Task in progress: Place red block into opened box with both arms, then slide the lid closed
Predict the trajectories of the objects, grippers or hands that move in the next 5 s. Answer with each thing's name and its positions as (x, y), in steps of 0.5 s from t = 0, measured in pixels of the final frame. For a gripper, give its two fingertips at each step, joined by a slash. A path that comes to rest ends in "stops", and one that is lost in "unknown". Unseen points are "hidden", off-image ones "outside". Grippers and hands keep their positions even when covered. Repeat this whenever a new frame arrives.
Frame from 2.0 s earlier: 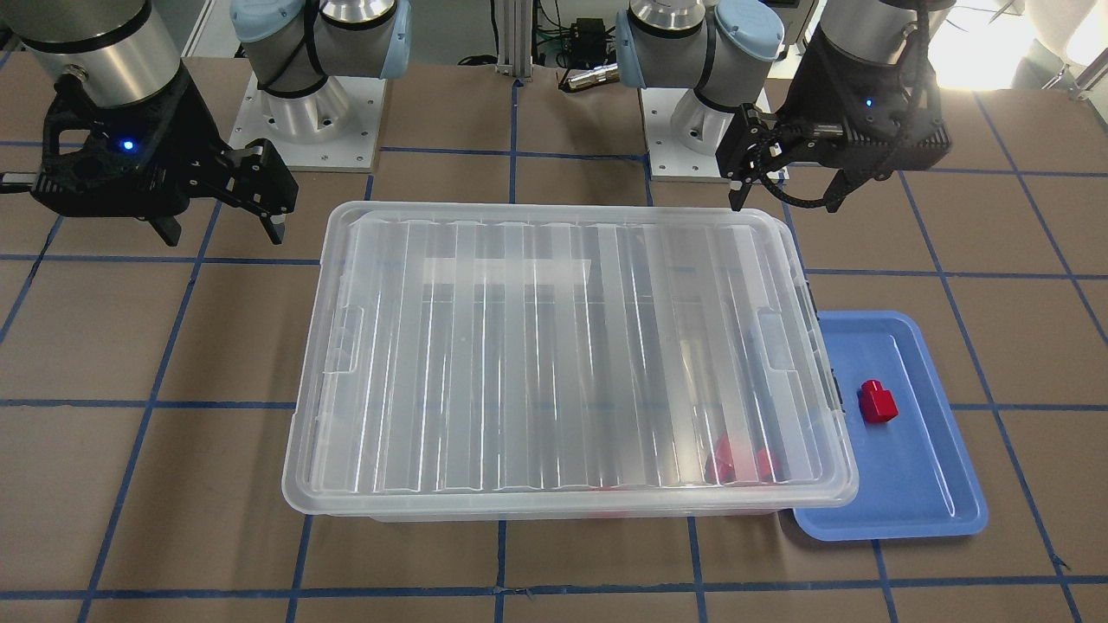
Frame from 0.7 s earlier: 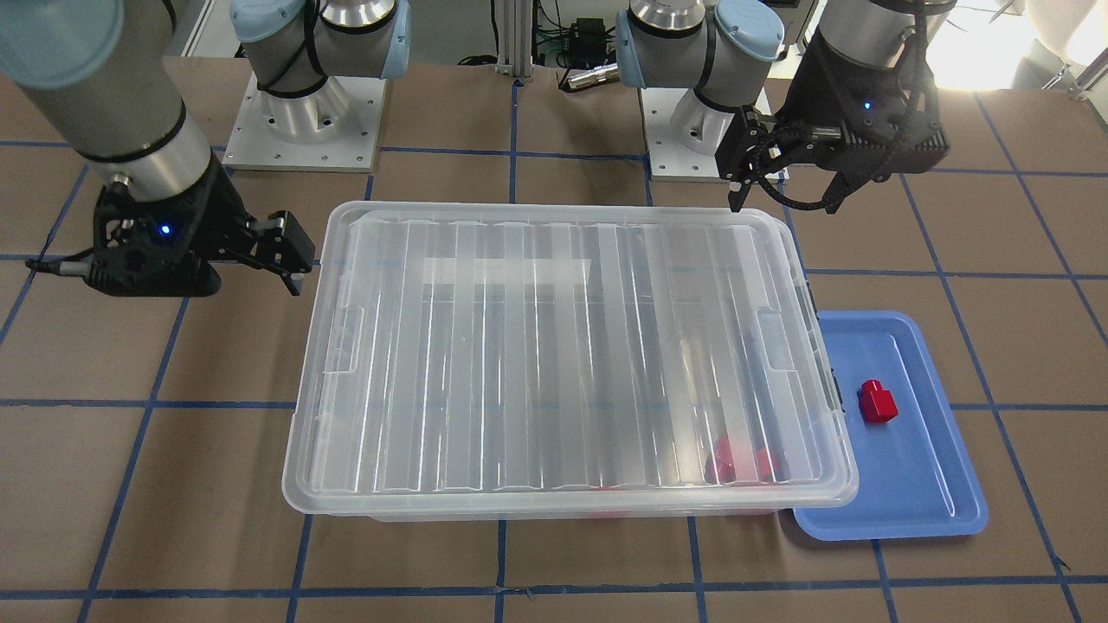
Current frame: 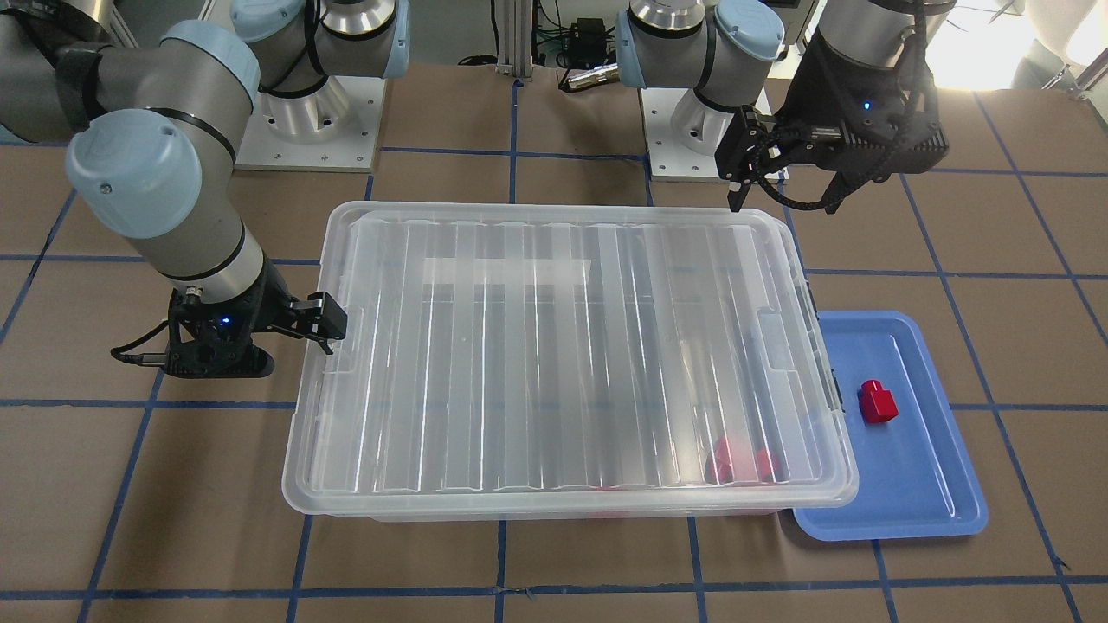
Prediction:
clear plastic lid: (564, 353) (536, 353) (461, 353) (407, 353) (391, 353) (375, 353) stops
red block: (878, 401) (878, 401) (878, 401) (878, 401) (878, 401) (878, 401) (891, 393) (915, 378) (909, 363) (832, 351) (756, 339)
robot's left gripper: (821, 209)/(735, 207) (851, 222)/(765, 217) (964, 271)/(888, 269) (977, 341)/(915, 337) (938, 372)/(882, 368) (916, 395)/(862, 392) (896, 410)/(854, 408) (900, 413)/(878, 412) (926, 355)/(899, 352) (790, 321)/(763, 320) (735, 332)/(711, 331)
robot's right gripper: (327, 345)/(251, 346) (306, 352)/(229, 351) (220, 357)/(140, 351) (146, 354)/(64, 342) (121, 350)/(39, 335) (149, 331)/(57, 323) (299, 241)/(201, 236) (351, 223)/(261, 218) (334, 218)/(242, 217) stops

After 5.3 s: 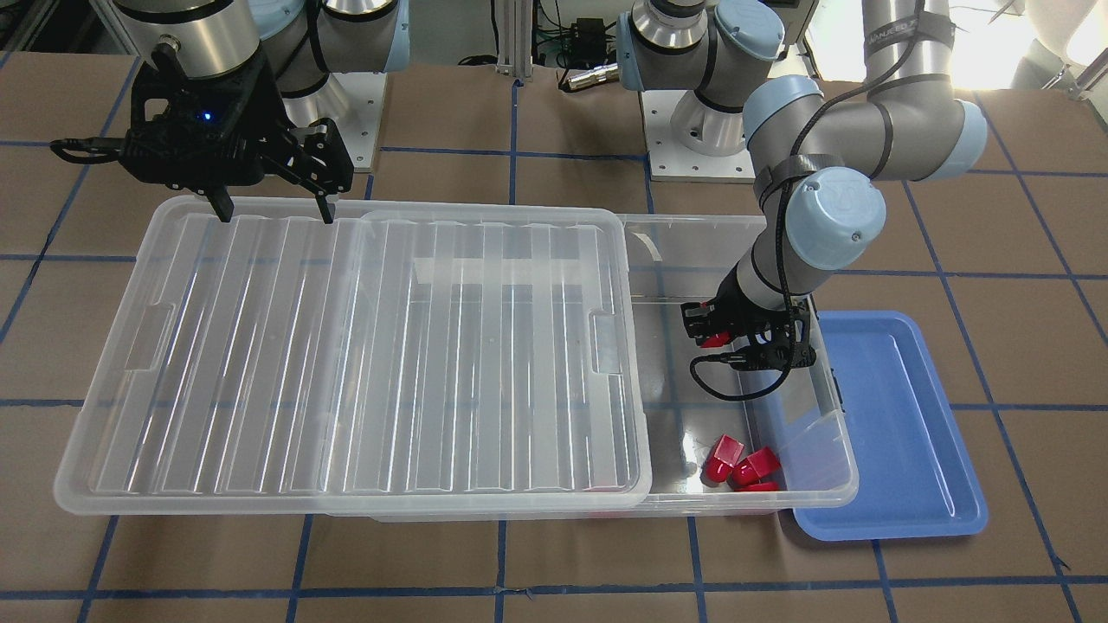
clear plastic lid: (369, 353) (369, 353) (369, 353) (369, 353) (369, 353) (369, 353) (369, 353) (396, 353) (459, 354) (522, 354) (549, 355)
robot's left gripper: (722, 338)/(699, 339) (715, 345)/(693, 347) (714, 347)/(692, 349) (739, 349)/(687, 352) (765, 301)/(693, 302) (764, 231)/(682, 226) (777, 225)/(693, 221) stops
robot's right gripper: (326, 218)/(233, 216) (324, 217)/(230, 215) (291, 219)/(196, 212) (190, 219)/(91, 209) (112, 219)/(14, 218) (95, 250)/(13, 244) (102, 274)/(23, 268) (132, 290)/(57, 284) (204, 300)/(130, 292) (277, 309)/(203, 299) (293, 313)/(215, 304)

